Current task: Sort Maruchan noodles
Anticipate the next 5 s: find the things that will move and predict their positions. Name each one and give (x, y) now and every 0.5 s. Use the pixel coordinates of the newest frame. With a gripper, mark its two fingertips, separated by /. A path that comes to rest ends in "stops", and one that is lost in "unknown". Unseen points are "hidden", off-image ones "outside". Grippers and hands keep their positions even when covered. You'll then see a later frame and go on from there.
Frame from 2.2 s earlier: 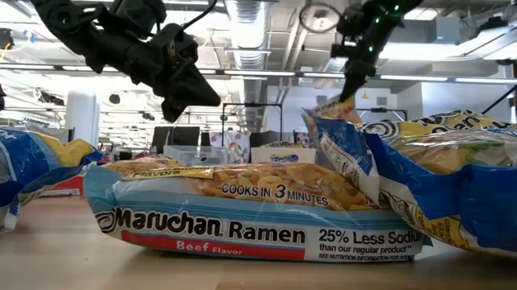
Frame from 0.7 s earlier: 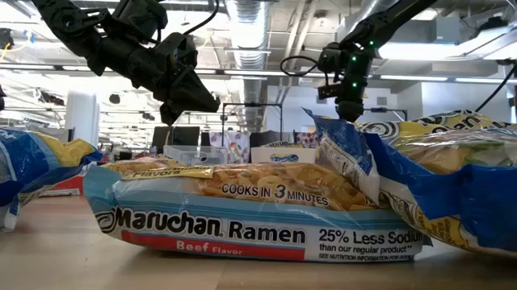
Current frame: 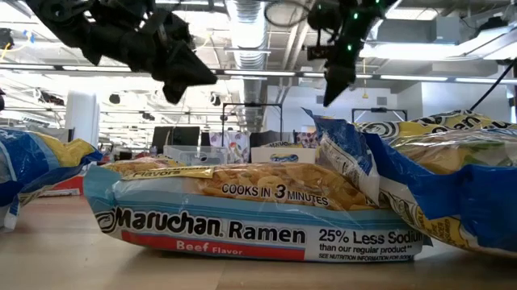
robot's left gripper: (215, 77)/(215, 77) (195, 16)/(193, 7) (190, 9)/outside (187, 27)/(182, 10) (185, 25)/(179, 7) (183, 32)/(177, 14) (182, 32)/(177, 13) (182, 32)/(177, 13) (182, 35)/(177, 16) (181, 37)/(177, 18) (181, 42)/(177, 24)
robot's right gripper: (324, 106)/(324, 103) (311, 80)/(312, 80) (307, 53)/(309, 58) (365, 52)/(365, 60) (461, 50)/(453, 63) outside/(515, 89) outside outside outside outside outside

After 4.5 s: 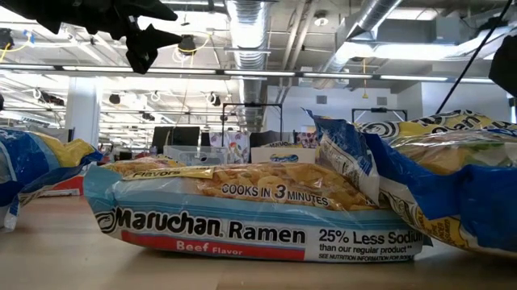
red Maruchan ramen packet: hidden hidden (428, 89) (355, 90) (263, 92) (263, 96) stops
light blue beef ramen packet: (255, 212) (246, 212) (238, 211) stops
dark blue and yellow ramen packet: (440, 179) (433, 179) (426, 179) stops
robot's left gripper: (181, 37)/(177, 18) (181, 42)/(177, 24) (183, 48)/(182, 30) (184, 54)/(185, 36) (188, 64)/(193, 47) (209, 79)/(214, 64) (222, 84)/(227, 69) (223, 81)/(228, 66) (223, 81)/(228, 66) (229, 73)/(234, 59) (229, 73)/(234, 59)
robot's right gripper: outside outside (449, 77)/(449, 77) (305, 86)/(305, 86) (267, 84)/(267, 84) (266, 90)/(267, 90) stops

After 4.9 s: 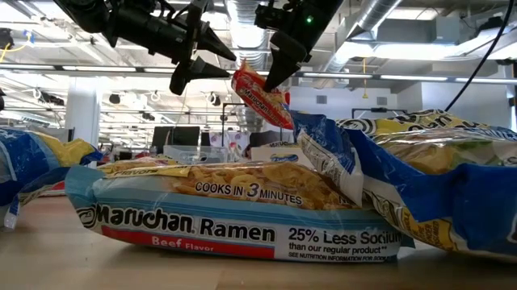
red Maruchan ramen packet: (263, 97) (263, 97) (263, 97) (264, 98) (267, 101) (265, 97) (260, 105) (253, 116) (246, 126) stops
robot's left gripper: (229, 73)/(234, 59) (228, 75)/(234, 61) (229, 73)/(234, 59) (240, 85)/(245, 71) (252, 82)/(256, 67) (250, 87)/(254, 71) (250, 85)/(251, 80) (251, 81)/(251, 81) (247, 87)/(247, 87) stops
robot's right gripper: (265, 91)/(265, 91) (265, 90)/(265, 90) (265, 90)/(265, 90) (265, 90)/(265, 90) (273, 95)/(273, 95) (264, 88)/(264, 88) (261, 85)/(261, 85) (262, 85)/(263, 84) (269, 63)/(273, 58) (265, 68)/(267, 67) (257, 87)/(256, 90)

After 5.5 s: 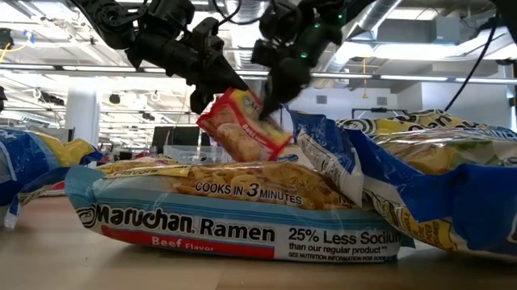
red Maruchan ramen packet: (245, 127) (248, 122) (250, 118) (262, 111) (276, 109) (275, 103) (270, 95) (263, 87) (256, 83) (252, 81) (240, 69)
robot's left gripper: (246, 87)/(246, 87) (245, 88)/(245, 88) (248, 74)/(248, 70) (252, 49)/(250, 36) (243, 49)/(241, 36) (221, 48)/(220, 36) (210, 43)/(211, 33) (214, 51)/(213, 41) (222, 62)/(218, 54) (229, 59)/(224, 45) (226, 65)/(223, 51)
robot's right gripper: (259, 121)/(257, 122) (261, 136)/(260, 136) (271, 117)/(270, 118) (288, 101)/(288, 102) (294, 103)/(294, 104) (295, 105)/(294, 106) (283, 87)/(283, 88) (275, 82)/(275, 84) (272, 80)/(272, 82) (270, 78)/(270, 80) (255, 69)/(256, 71)

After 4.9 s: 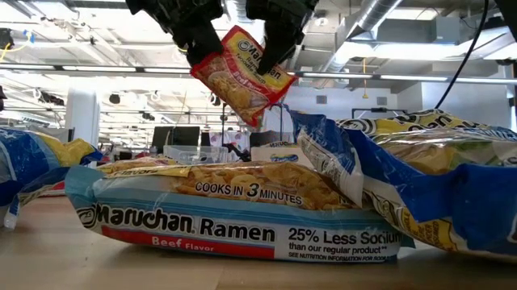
red Maruchan ramen packet: (242, 75) (236, 57) (238, 56) (232, 53) (220, 48) (214, 66) (209, 86) (209, 110) (209, 135) stops
robot's left gripper: (226, 65)/(223, 51) (226, 65)/(223, 51) (225, 61)/(224, 55) (219, 60)/(218, 54) (210, 51)/(211, 46) (205, 64)/(205, 59) (200, 93)/(202, 90) (203, 121)/(205, 118) (201, 139)/(204, 135) stops
robot's right gripper: (259, 73)/(259, 75) (254, 57)/(254, 59) (254, 56)/(256, 61) (261, 35)/(263, 44) (285, 0)/(285, 12) (308, 1)/(308, 15) outside/(307, 5) outside stops

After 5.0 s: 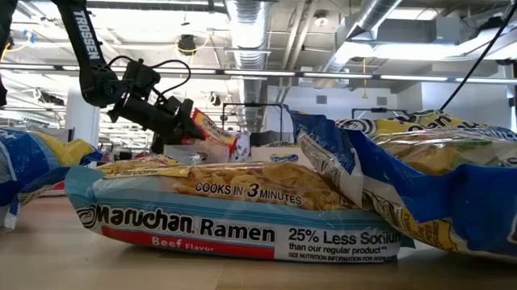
robot's left gripper: (198, 142)/(203, 137) (199, 146)/(203, 140) (197, 146)/(202, 140) (201, 146)/(207, 138) (201, 147)/(208, 139) (199, 143)/(205, 133) (204, 134)/(209, 123) (201, 142)/(207, 132) (203, 136)/(208, 124) (196, 140)/(203, 131) (201, 139)/(208, 130)

